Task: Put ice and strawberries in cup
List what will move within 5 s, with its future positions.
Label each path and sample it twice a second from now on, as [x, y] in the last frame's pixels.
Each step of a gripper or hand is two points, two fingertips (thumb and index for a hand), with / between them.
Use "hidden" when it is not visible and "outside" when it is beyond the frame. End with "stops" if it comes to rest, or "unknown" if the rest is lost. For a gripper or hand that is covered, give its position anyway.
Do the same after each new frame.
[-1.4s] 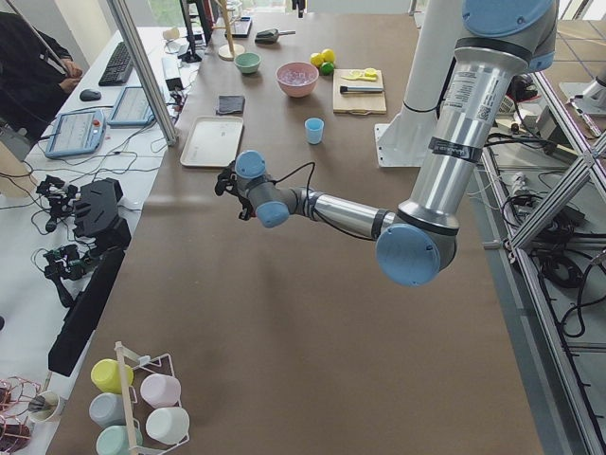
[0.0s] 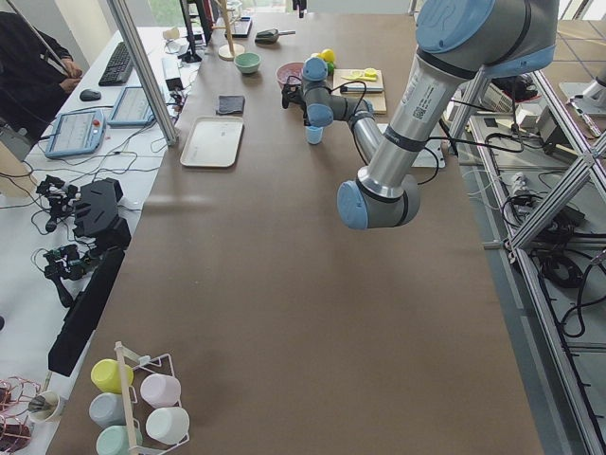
reacher stick with green handle: [40, 39] [40, 39] [40, 39] [40, 39] [40, 39] [40, 39] [41, 40] [39, 39] [36, 37] [30, 32] [23, 27]
human hand on the left: [72, 79]/[79, 82] [72, 79]/[79, 82] [72, 79]/[79, 82] [72, 79]/[79, 82] [72, 79]/[79, 82] [72, 77]/[78, 81] [71, 75]/[78, 81] [67, 72]/[75, 78] [62, 69]/[71, 75] [51, 59]/[59, 66] [39, 48]/[46, 55]
human hand on the right: [67, 72]/[74, 77] [67, 72]/[74, 77] [67, 72]/[74, 77] [67, 72]/[74, 77] [67, 72]/[74, 77] [67, 70]/[73, 75] [66, 66]/[71, 71] [58, 58]/[63, 64] [49, 50]/[53, 56] [35, 33]/[36, 35] [20, 14]/[17, 12]
robot's left gripper: [307, 128]/[307, 121] [313, 126]/[314, 119] [311, 128]/[314, 110] [280, 148]/[285, 131] [241, 197]/[253, 178] [252, 284]/[265, 255] [278, 336]/[287, 300] [286, 353]/[292, 314] [277, 351]/[285, 313] stops

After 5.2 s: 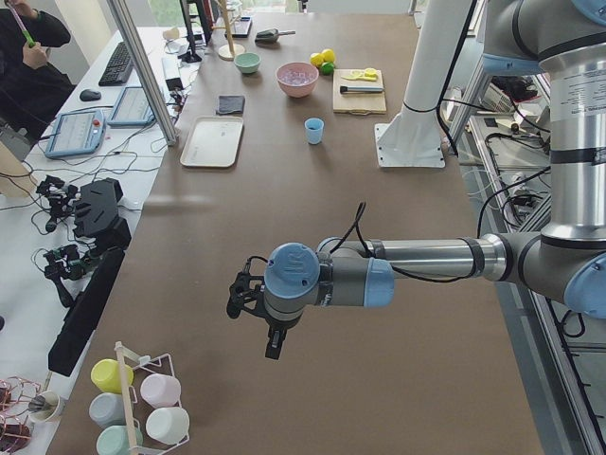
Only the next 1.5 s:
human hand on the left: [34, 45]/[41, 51] [27, 49]/[33, 55] [20, 53]/[26, 59] [14, 56]/[21, 62]
human hand on the right: [14, 7]/[10, 4] [17, 12]/[13, 9] [20, 17]/[16, 14] [22, 21]/[18, 18]

